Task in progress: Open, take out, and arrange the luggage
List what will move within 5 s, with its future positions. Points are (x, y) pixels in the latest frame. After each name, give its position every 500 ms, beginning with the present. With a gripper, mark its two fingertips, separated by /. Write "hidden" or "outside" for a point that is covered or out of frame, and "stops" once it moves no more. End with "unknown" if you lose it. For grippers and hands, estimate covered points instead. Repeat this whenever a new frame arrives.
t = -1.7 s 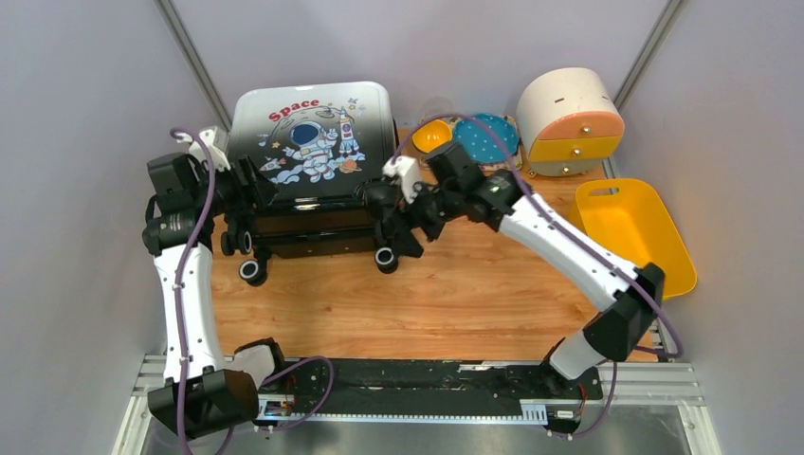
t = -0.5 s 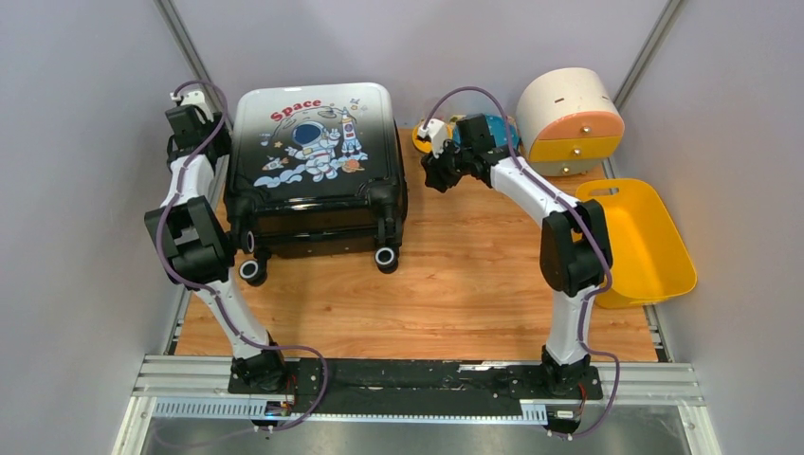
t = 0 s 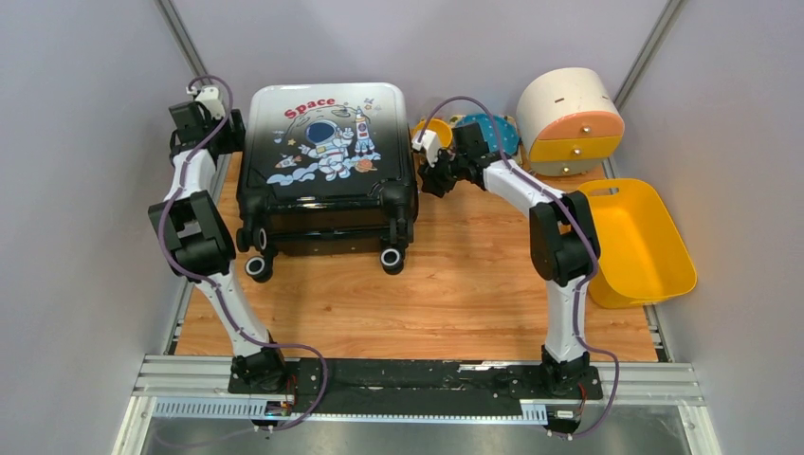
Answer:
space-print suitcase: (327, 175) (313, 178) (300, 183) (290, 190) (290, 190) (290, 190) (302, 194) (314, 202) (322, 207) (322, 207) (303, 184)
robot's left gripper: (228, 139)/(251, 137) (214, 106)/(245, 106) (253, 152)/(279, 151) (252, 138)/(277, 136) (199, 115)/(228, 110) (189, 103)/(218, 102) (222, 95)/(251, 103) (257, 92)/(286, 101) (208, 160)/(241, 152) (235, 230)/(256, 210) (214, 184)/(231, 164)
robot's right gripper: (423, 189)/(429, 178) (409, 201)/(413, 190) (357, 256)/(358, 243) (395, 147)/(409, 134) (401, 144)/(417, 138) (412, 147)/(432, 141) (429, 161)/(449, 151) (448, 182)/(466, 169) (437, 234)/(449, 216) (396, 269)/(401, 247) (361, 239)/(369, 221)

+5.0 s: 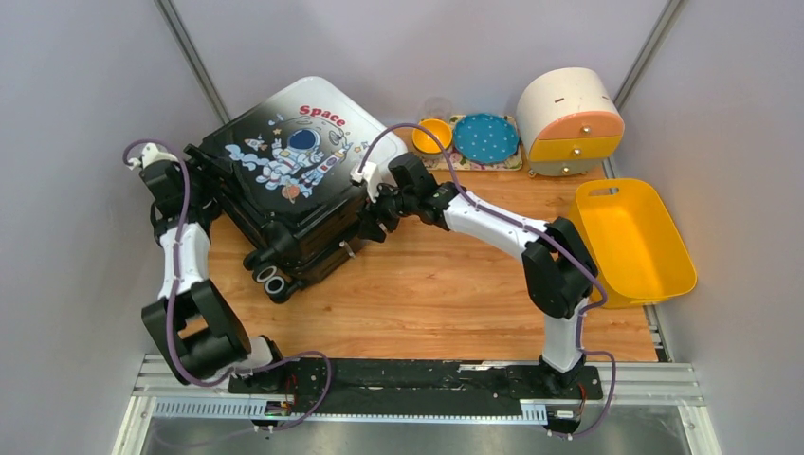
space-print suitcase: (301, 182) (299, 179) (299, 178) (299, 178) (299, 178) (299, 178) (299, 178) (299, 178) (300, 178) (298, 172) (295, 166)
robot's left gripper: (212, 180)/(229, 160) (214, 169)/(235, 155) (238, 171)/(262, 167) (241, 178)/(264, 174) (243, 186)/(267, 182) (252, 206)/(279, 213) (249, 240)/(273, 258) (258, 250)/(271, 262) (244, 250)/(259, 263) (238, 241)/(252, 253) (235, 231)/(250, 244)
robot's right gripper: (359, 237)/(367, 218) (362, 248)/(373, 229) (343, 255)/(352, 241) (333, 254)/(338, 243) (334, 244)/(334, 244) (351, 238)/(351, 238) (357, 234)/(357, 234) (366, 227)/(366, 227) (413, 197)/(413, 197) (411, 174)/(411, 174) (396, 152)/(396, 152)

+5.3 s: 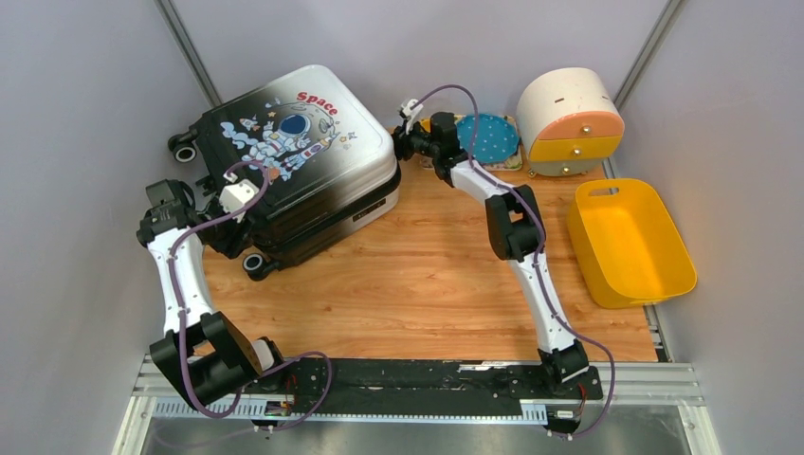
space-print suitcase: (295, 166) (295, 166) (295, 166) (295, 170) (296, 174) (298, 175) (300, 176) (303, 177) (305, 182) (283, 188) (280, 189)
robot's left gripper: (236, 229)/(251, 242) (231, 217)/(257, 231) (188, 202)/(215, 186) (177, 208)/(199, 187) (190, 203)/(216, 192) (193, 208)/(220, 198) (193, 217)/(219, 203) (198, 206)/(226, 197) (198, 196)/(229, 193) (175, 133)/(214, 137) (233, 172)/(262, 179)
robot's right gripper: (384, 144)/(389, 139) (404, 142)/(420, 133) (407, 109)/(426, 102) (388, 159)/(402, 153) (386, 231)/(394, 216) (411, 150)/(424, 139) (385, 153)/(402, 149) (392, 171)/(406, 164) (400, 199)/(411, 188) (367, 234)/(376, 221) (382, 241)/(389, 223)

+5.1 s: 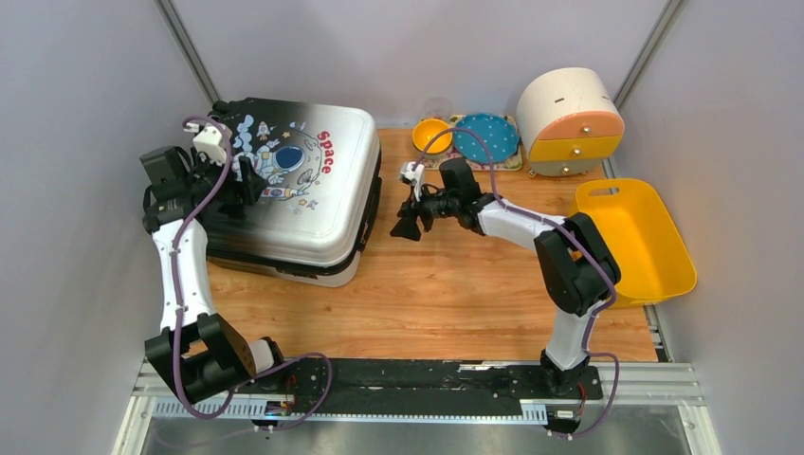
robot's left gripper: (239, 175)/(267, 181) (246, 179)/(272, 186) (247, 182)/(273, 189) (247, 184)/(273, 191) (243, 181)/(268, 188) (236, 171)/(259, 177) (233, 164)/(255, 170) (232, 161)/(254, 167) (233, 160)/(256, 167) (240, 169)/(265, 178) (243, 178)/(269, 184)
robot's right gripper: (389, 234)/(396, 217) (369, 234)/(372, 219) (359, 237)/(361, 229) (365, 233)/(366, 233) (379, 215)/(379, 215) (387, 176)/(387, 176) (385, 143)/(385, 143) (375, 135)/(377, 133) (417, 130)/(430, 123) (390, 171)/(398, 171) (380, 189)/(386, 193)

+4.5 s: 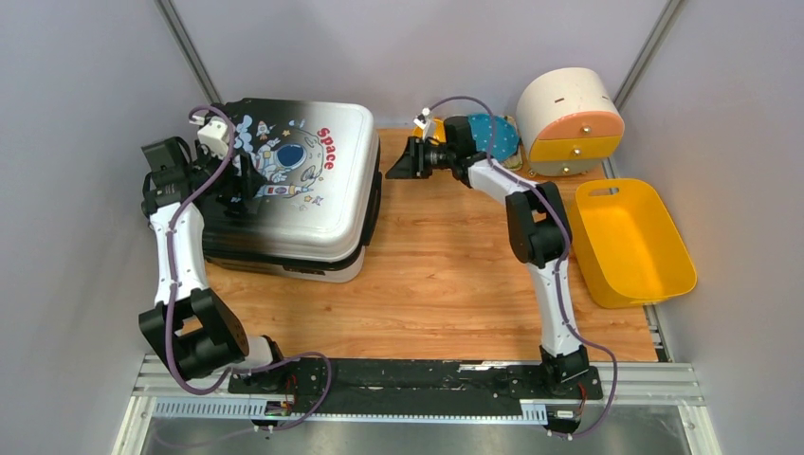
space-print suitcase: (280, 187) (280, 187) (280, 187) (294, 199) (307, 209) (308, 208) (310, 206) (315, 202) (301, 214) stops
robot's left gripper: (240, 170)/(266, 178) (244, 179)/(269, 186) (243, 187)/(270, 194) (228, 213)/(255, 205) (207, 252)/(229, 228) (202, 242)/(217, 223) (210, 228)/(223, 216) (214, 186)/(226, 179) (207, 173)/(228, 166) (233, 182)/(258, 182) (267, 191)/(289, 197)
robot's right gripper: (388, 175)/(396, 175) (380, 189)/(385, 193) (373, 189)/(376, 193) (386, 207)/(386, 208) (399, 232)/(402, 237) (439, 142)/(447, 140) (404, 140)/(410, 139) (406, 176)/(409, 175) (392, 222)/(395, 220) (399, 227)/(405, 220) (412, 257)/(416, 240)

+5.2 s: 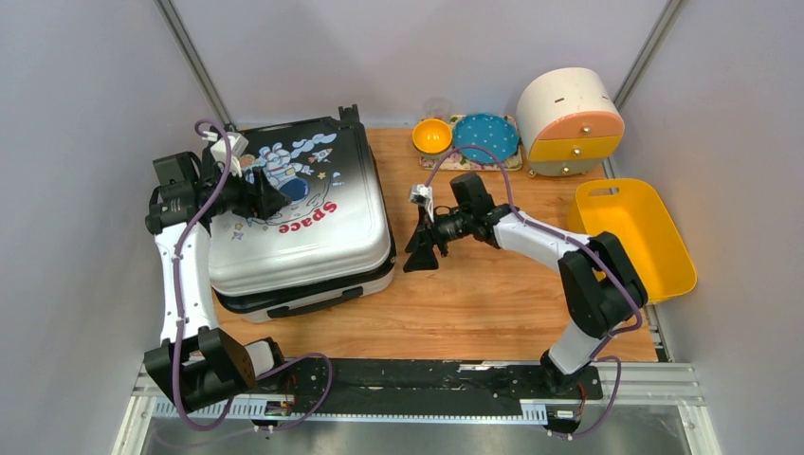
space-print suitcase: (298, 216) (298, 216) (302, 214) (306, 207) (309, 201) (310, 201) (310, 201) (313, 219) (308, 222) (300, 211) (299, 210)
robot's left gripper: (269, 193)/(291, 199) (270, 196)/(292, 203) (268, 195)/(290, 202) (265, 192)/(287, 199) (253, 178)/(278, 181) (212, 128)/(240, 122) (215, 111)/(244, 110) (207, 147)/(236, 152) (176, 194)/(208, 188) (181, 159)/(210, 153) (196, 165)/(232, 164)
robot's right gripper: (403, 269)/(405, 252) (395, 272)/(396, 268) (407, 253)/(407, 252) (404, 219)/(404, 218) (413, 204)/(415, 203) (434, 203)/(451, 193) (438, 235)/(454, 227) (415, 254)/(428, 246) (402, 213)/(416, 206) (390, 172)/(406, 166) (403, 184)/(418, 172)

